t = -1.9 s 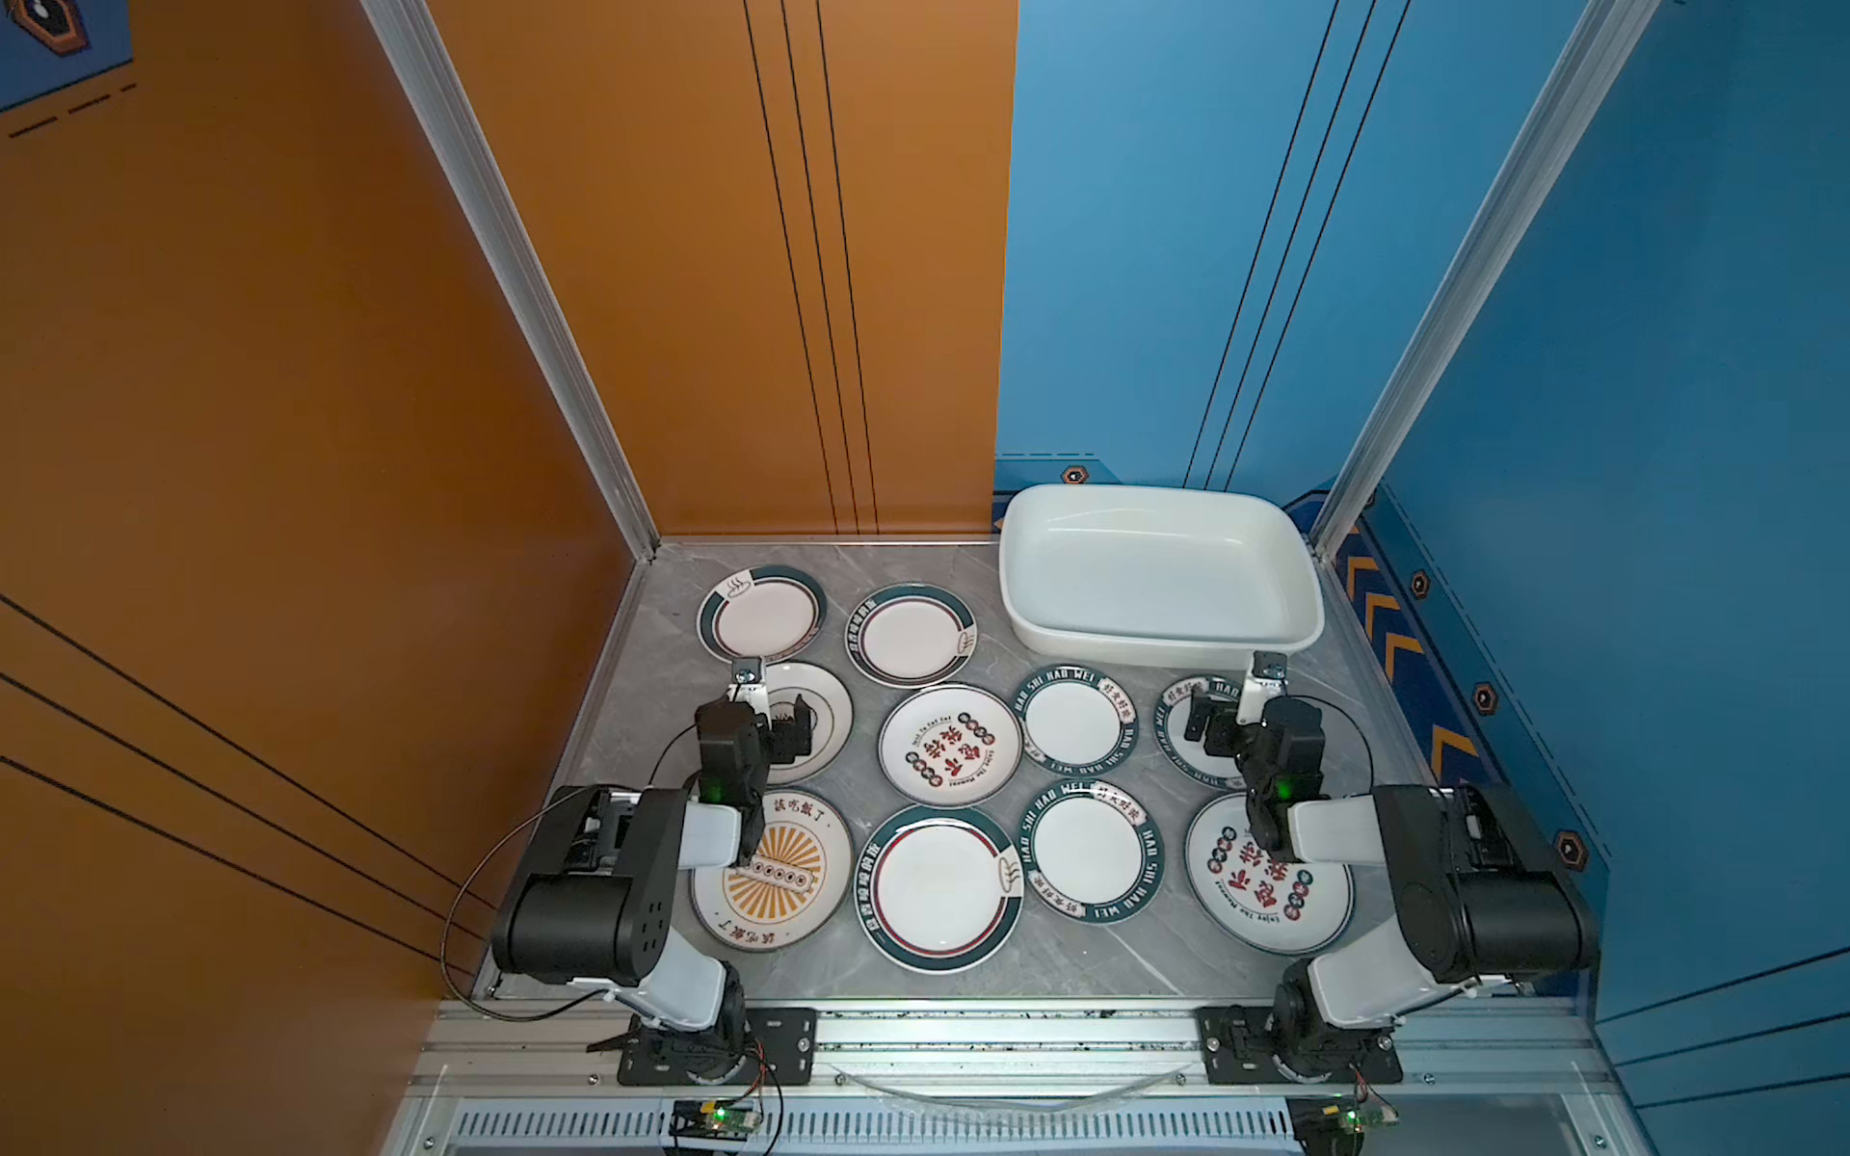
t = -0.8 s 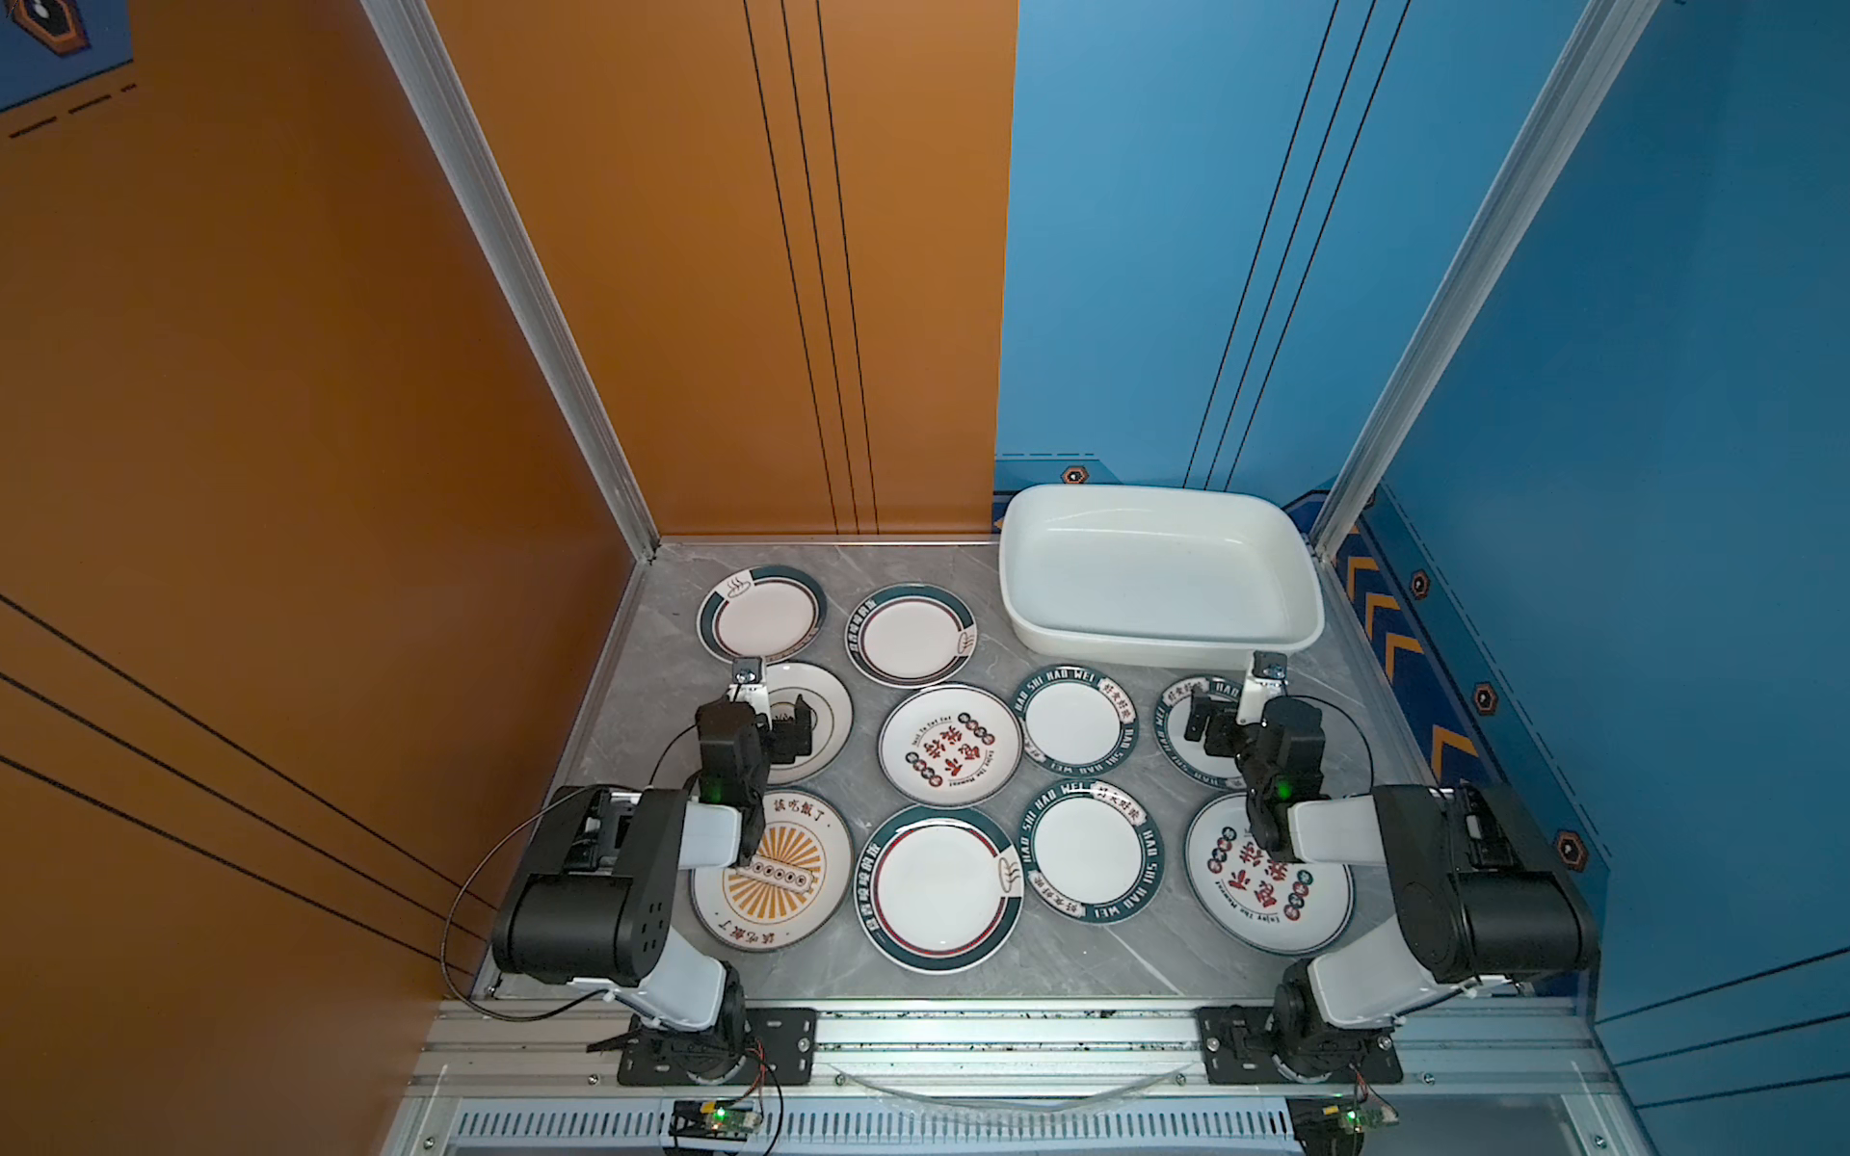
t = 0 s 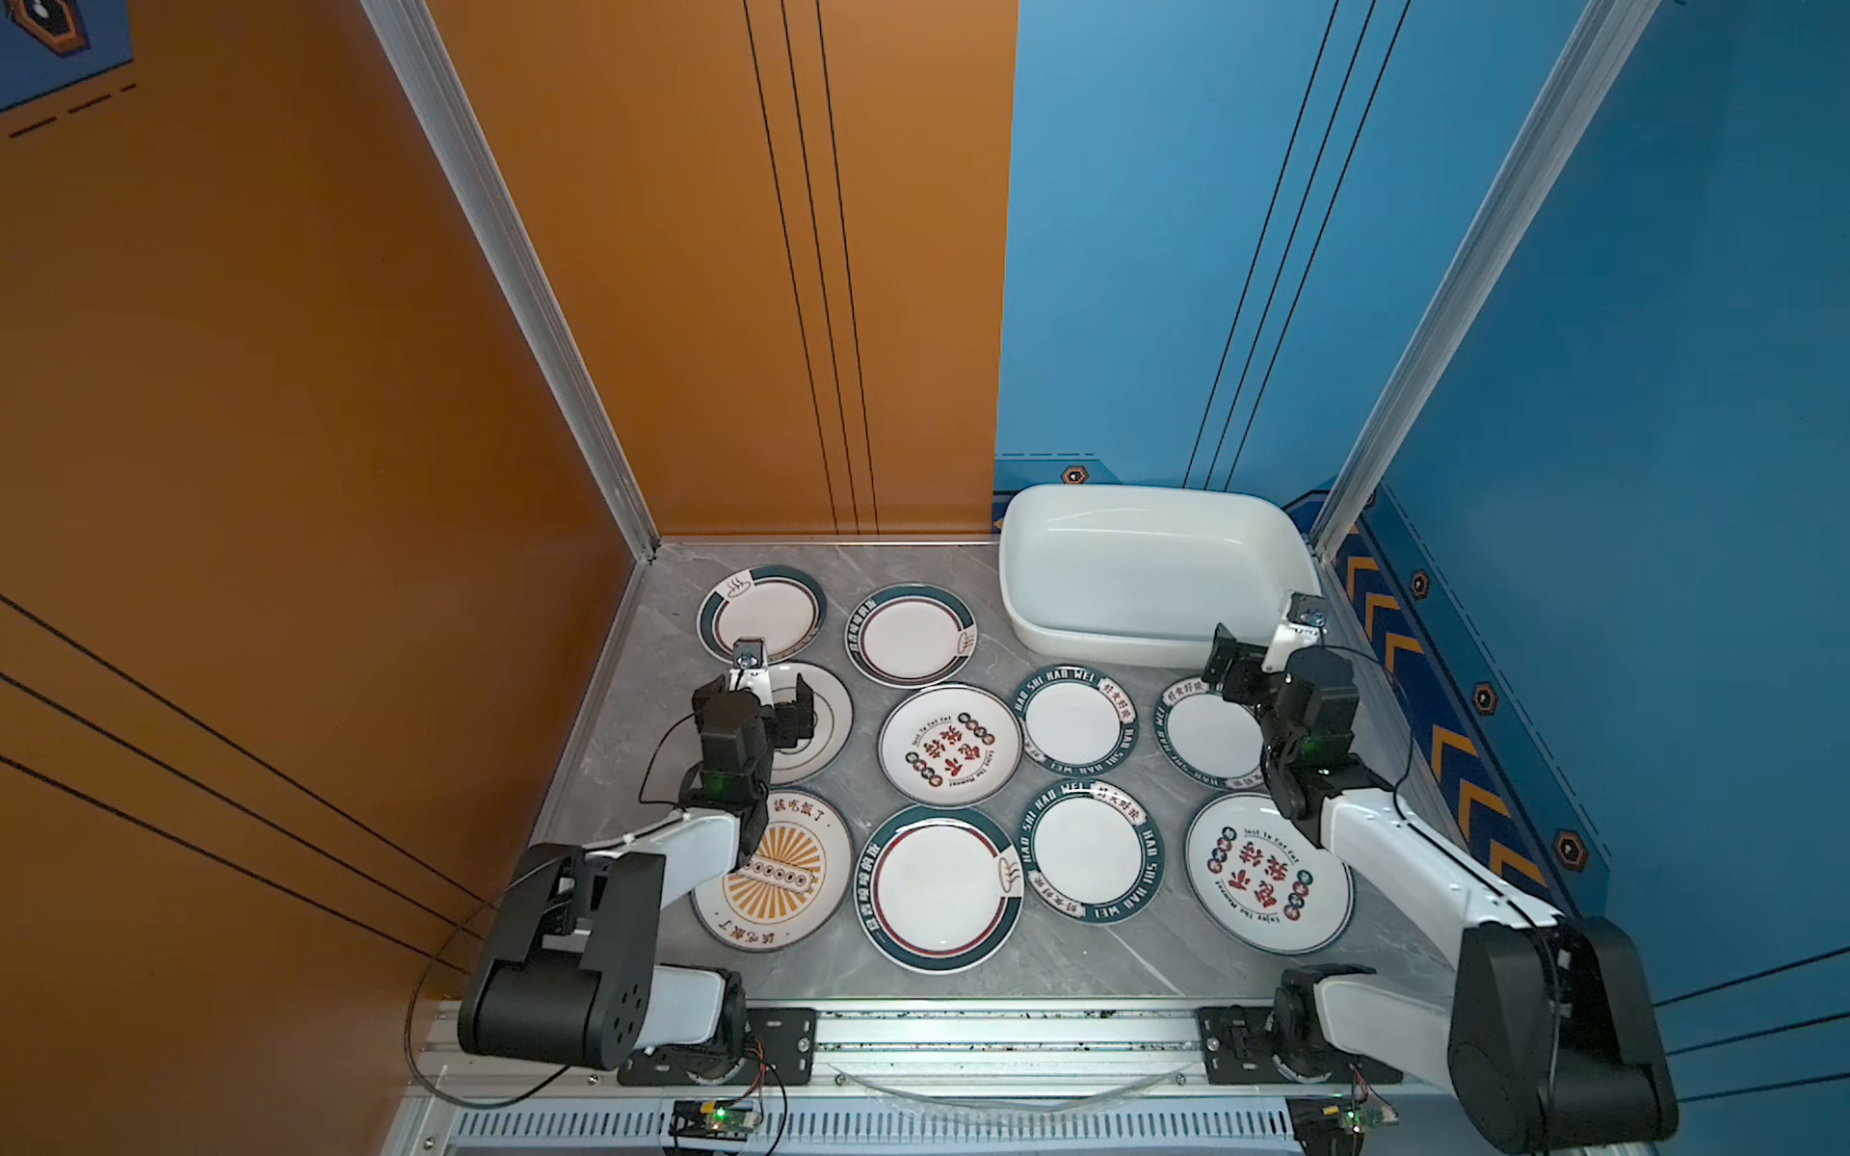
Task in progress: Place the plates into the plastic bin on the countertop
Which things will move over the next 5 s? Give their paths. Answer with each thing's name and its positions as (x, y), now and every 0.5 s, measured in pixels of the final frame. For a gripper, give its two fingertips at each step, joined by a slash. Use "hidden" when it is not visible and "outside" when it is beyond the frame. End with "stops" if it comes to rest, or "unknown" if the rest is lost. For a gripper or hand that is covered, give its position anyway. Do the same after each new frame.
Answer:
robot's left gripper: (727, 679)/(799, 679) (721, 688)/(793, 672) (776, 722)/(837, 700) (813, 755)/(872, 737) (830, 777)/(885, 759) (859, 766)/(902, 748) (880, 751)/(908, 737) (900, 739)/(909, 734) (907, 735)/(911, 732) (904, 736)/(907, 734) (886, 721)/(889, 719)
robot's right gripper: (1219, 630)/(1295, 643) (1235, 642)/(1297, 677) (1167, 675)/(1228, 701) (1120, 709)/(1184, 726) (1105, 712)/(1170, 725) (1105, 713)/(1170, 726) (1106, 709)/(1171, 722) (1105, 716)/(1170, 729) (1104, 713)/(1169, 726) (1105, 712)/(1169, 725) (1076, 709)/(1132, 720)

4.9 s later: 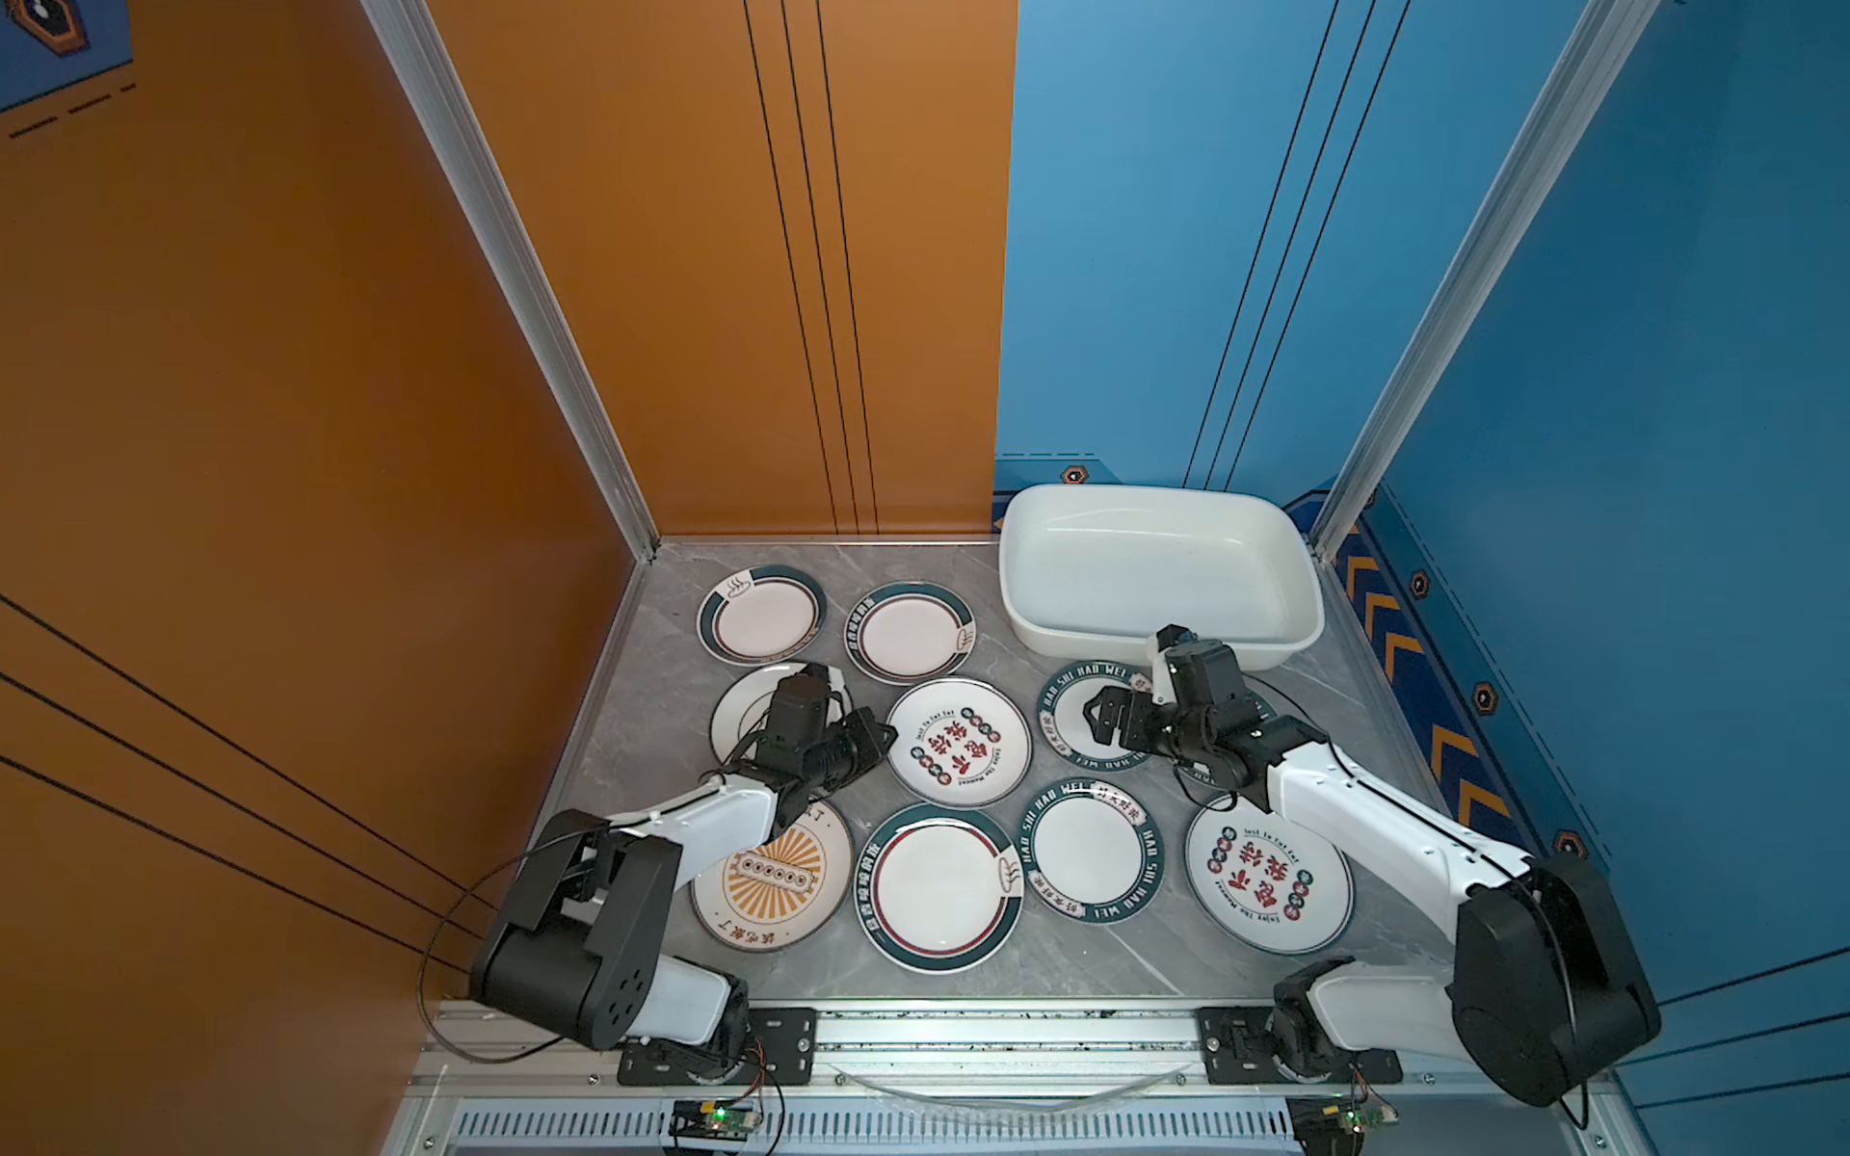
white plate with red characters: (957, 740) (948, 711) (948, 714) (942, 709) (936, 705) (1005, 621) (1068, 559) (1082, 556) (1072, 573) stops
robot's left gripper: (893, 735)/(896, 732) (876, 707)/(879, 705) (877, 708)/(880, 706) (878, 705)/(881, 703) (870, 698)/(889, 686) (821, 708)/(872, 683) (744, 745)/(794, 705) (719, 773)/(766, 724) (690, 791)/(734, 735) (701, 795)/(741, 742) (715, 753)/(739, 722)
robot's right gripper: (1086, 711)/(1147, 723) (1052, 700)/(1096, 711) (1024, 701)/(1053, 713) (996, 705)/(1001, 709) (989, 696)/(990, 697) (1035, 636)/(1036, 637) (1148, 536)/(1150, 538) (1121, 572)/(1123, 573) (1113, 581)/(1133, 596) (1127, 565)/(1157, 574) (1131, 608)/(1159, 620)

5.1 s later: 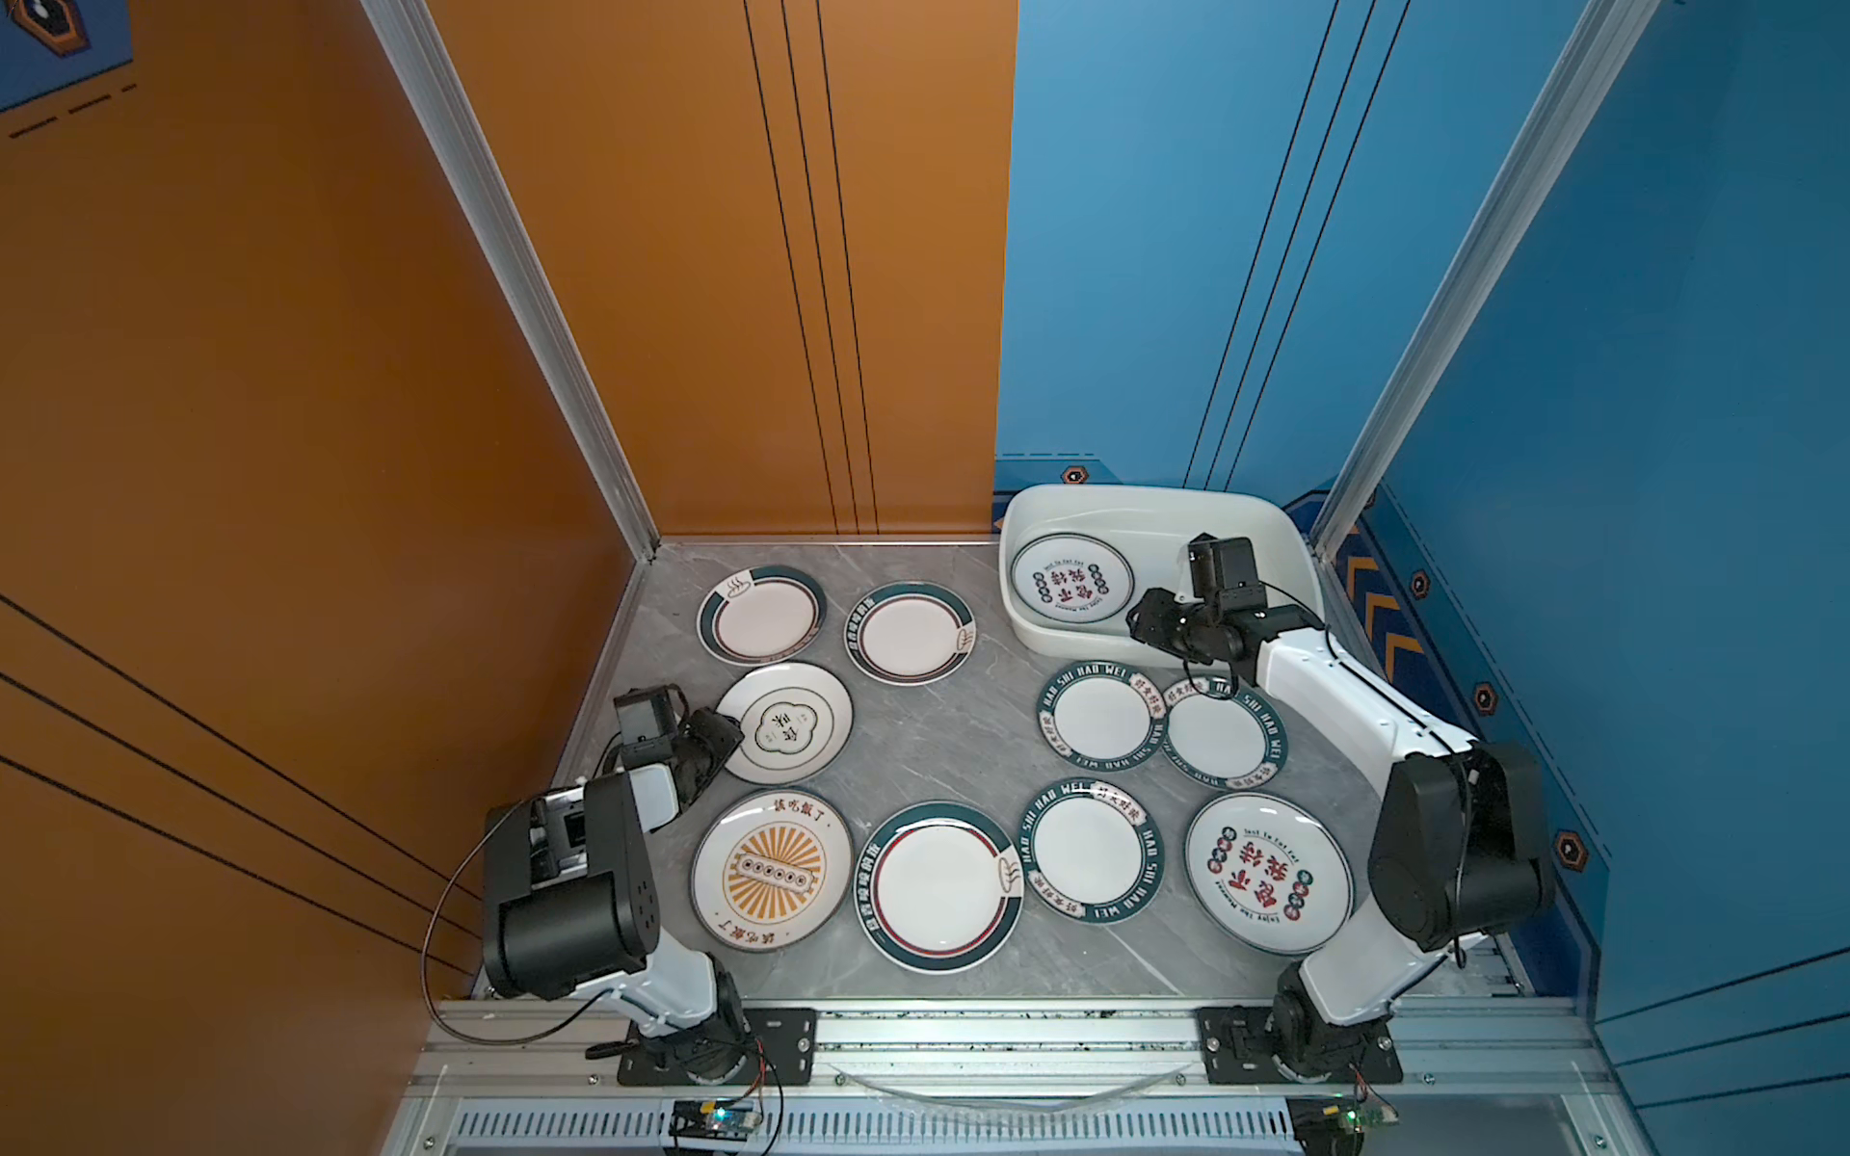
white plate with black flower outline: (781, 720) (798, 714) (806, 714) (844, 708) (887, 715) (908, 702) (918, 677) (1004, 595) (1074, 550) (1082, 558) (1078, 569)
robot's left gripper: (720, 748)/(739, 722) (740, 742)/(745, 735) (752, 735)/(754, 732) (780, 726)/(781, 723) (826, 727)/(828, 725) (842, 709)/(845, 706) (849, 708)/(863, 696) (835, 712)/(881, 682) stops
robot's right gripper: (1129, 617)/(1157, 629) (1101, 653)/(1128, 664) (1072, 672)/(1098, 681) (1003, 693)/(1028, 701) (955, 697)/(980, 704) (957, 700)/(963, 703) (962, 683)/(964, 685) (1057, 580)/(1059, 582) (1129, 544)/(1131, 546) (1123, 565)/(1126, 567) (1118, 580)/(1133, 592)

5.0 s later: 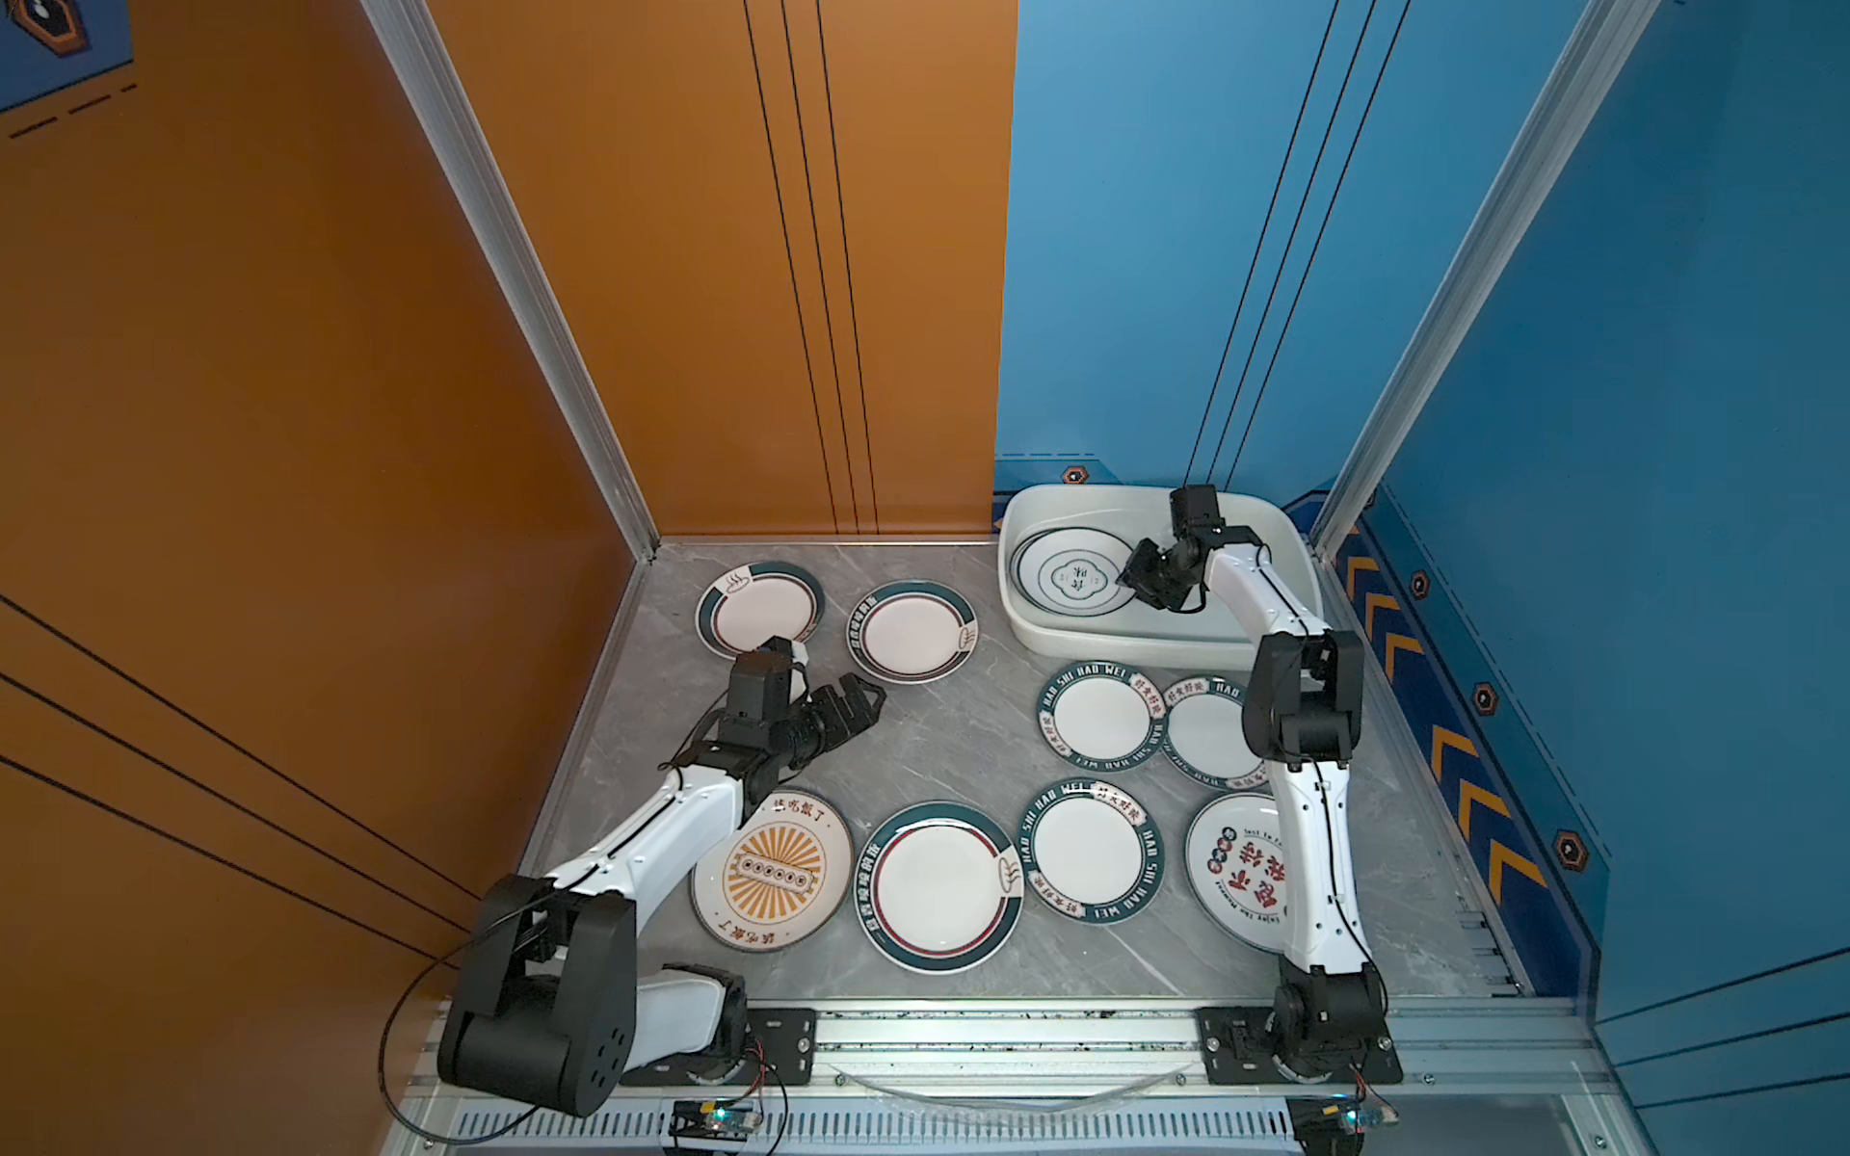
plate with green and red rim: (911, 633) (911, 633) (911, 633) (912, 631) (916, 637) (914, 666) stops
robot's left gripper: (834, 725)/(883, 693) (842, 706)/(886, 675) (856, 689)/(884, 666) (866, 669)/(874, 662) (868, 665)/(871, 661) (862, 681)/(865, 679) stops
robot's right gripper: (1118, 580)/(1133, 592) (1125, 581)/(1150, 591) (1143, 574)/(1171, 583) (1130, 603)/(1157, 612) (1114, 629)/(1142, 637) (1093, 651)/(1119, 658) (1034, 656)/(1060, 665) (994, 666)/(1018, 675) (998, 666)/(1021, 678) (1002, 661)/(1024, 674) (999, 645)/(1020, 658)

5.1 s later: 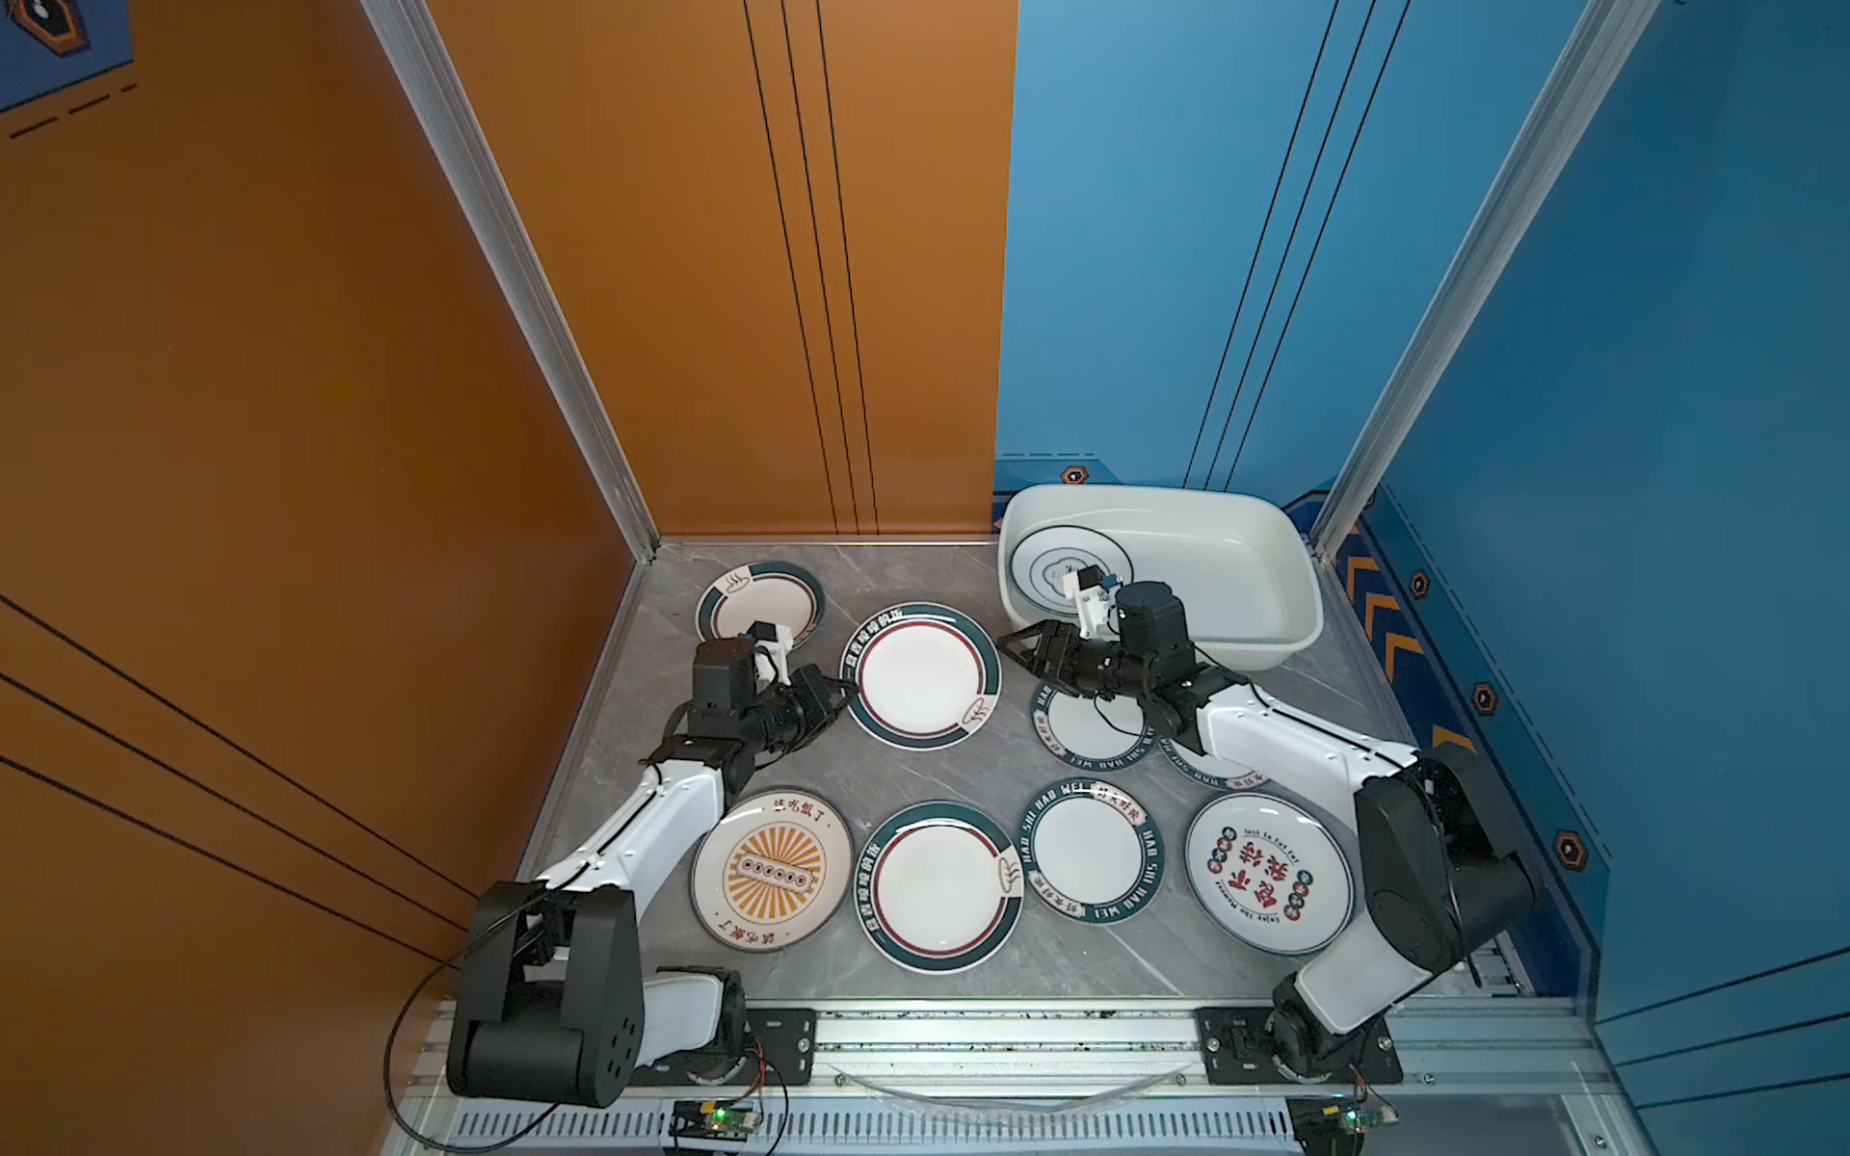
plate with green and red rim: (919, 676) (922, 676) (922, 675) (934, 659) (993, 617) (1052, 575) (1075, 564) stops
robot's left gripper: (856, 690)/(858, 688) (856, 690)/(858, 688) (860, 693)/(863, 691) (858, 690)/(871, 678) (803, 696)/(843, 662) (780, 717)/(820, 678) (766, 721)/(805, 678) (761, 723)/(800, 679) (741, 739)/(780, 690) (729, 746)/(768, 695) (712, 752)/(748, 696)
robot's right gripper: (999, 644)/(1019, 657) (985, 657)/(1007, 669) (967, 680)/(977, 685) (969, 665)/(971, 666) (1078, 569)/(1081, 571) (1112, 561)/(1114, 563) (1114, 569)/(1116, 572) (1110, 577)/(1129, 592) (1113, 584)/(1138, 595) (1123, 578)/(1152, 587) (1129, 571)/(1158, 579)

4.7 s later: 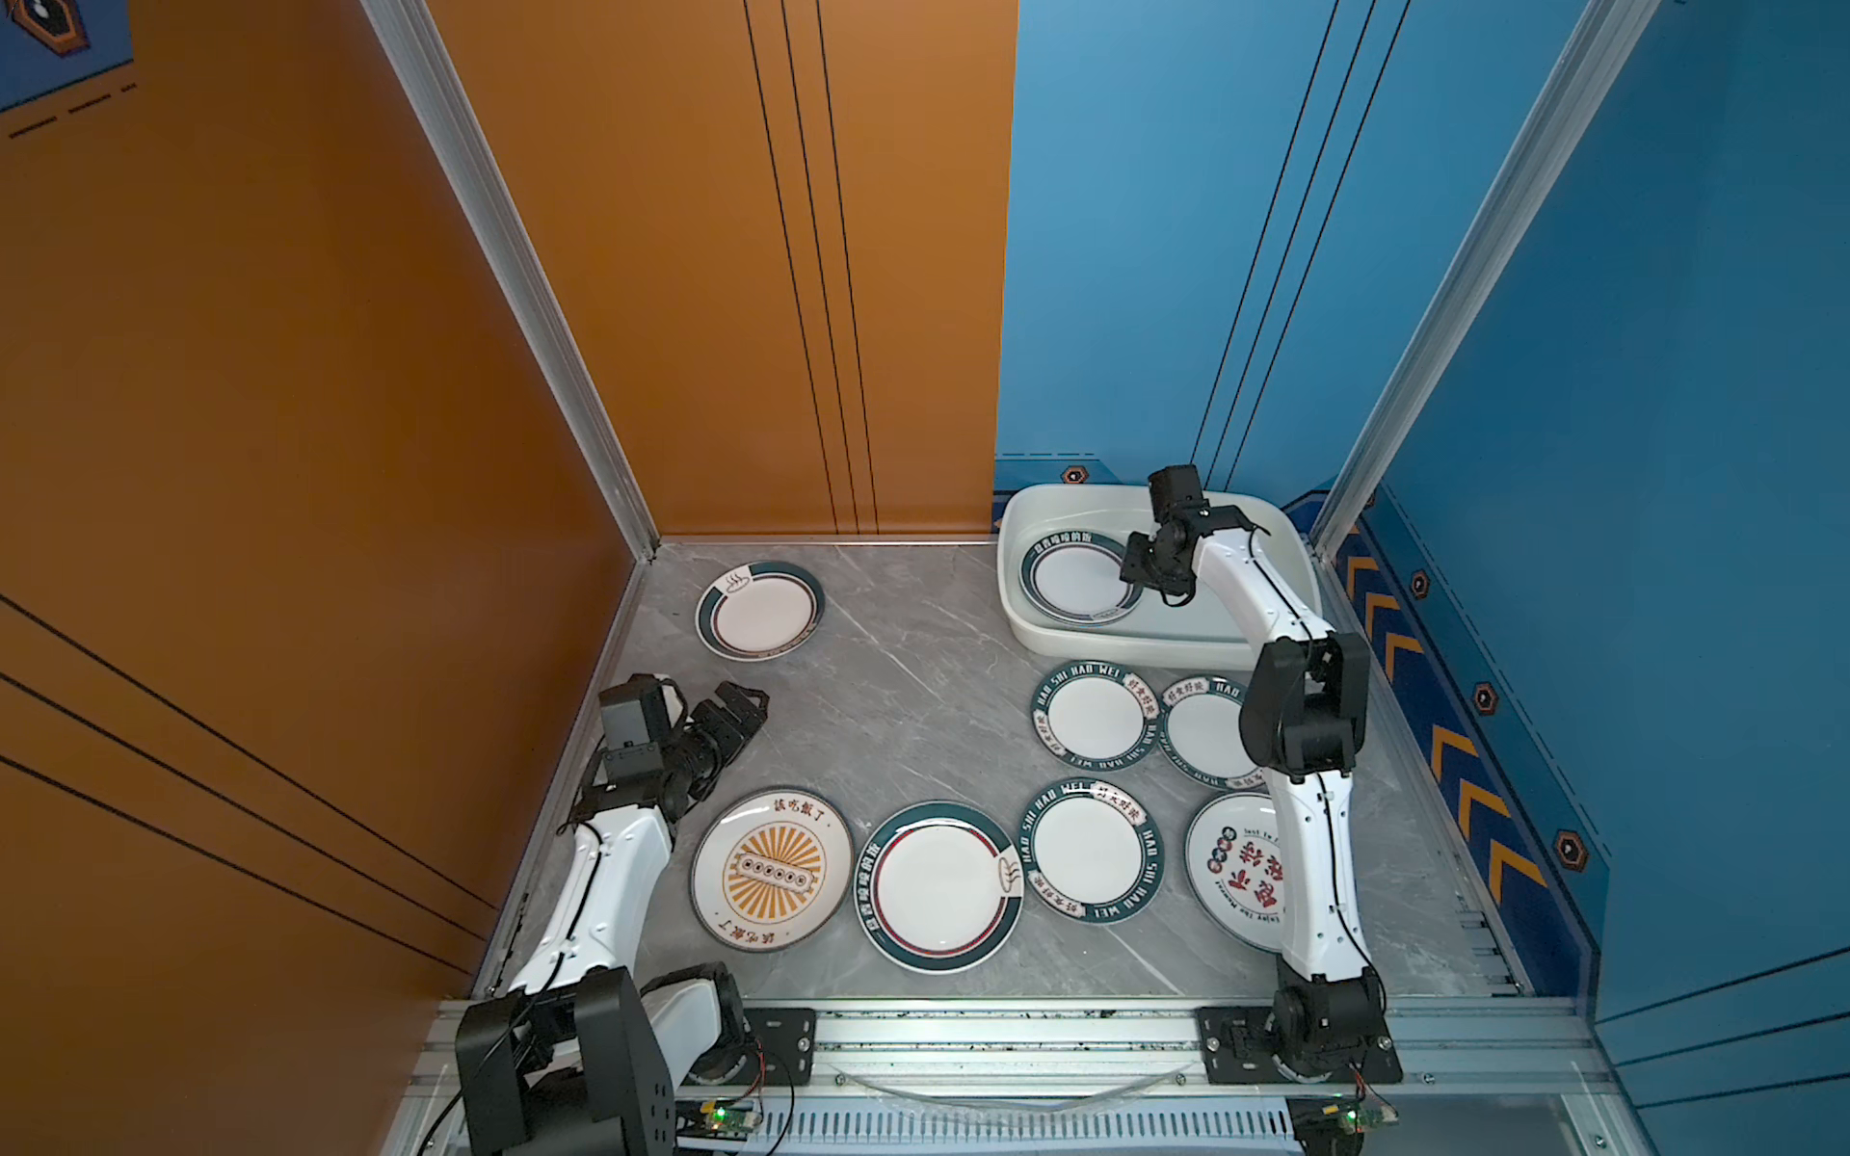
plate with green and red rim: (760, 613) (760, 613) (760, 613) (760, 613) (761, 612) (765, 611) (782, 610) (838, 619) (901, 644) (917, 656) (919, 656)
robot's left gripper: (725, 749)/(764, 697) (714, 756)/(743, 697) (707, 718)/(728, 666) (718, 680)/(729, 648) (729, 659)/(734, 645) (730, 644)/(731, 640) (750, 671)/(751, 668) (794, 649)/(796, 646) (843, 676)/(844, 674) (861, 684)/(862, 682) (860, 688)/(867, 680)
robot's right gripper: (1128, 572)/(1156, 580) (1141, 563)/(1172, 572) (1147, 604)/(1178, 613) (1139, 593)/(1169, 603) (1136, 594)/(1165, 605) (1127, 596)/(1156, 607) (1089, 589)/(1125, 603) (990, 617)/(1022, 627) (955, 631)/(982, 639) stops

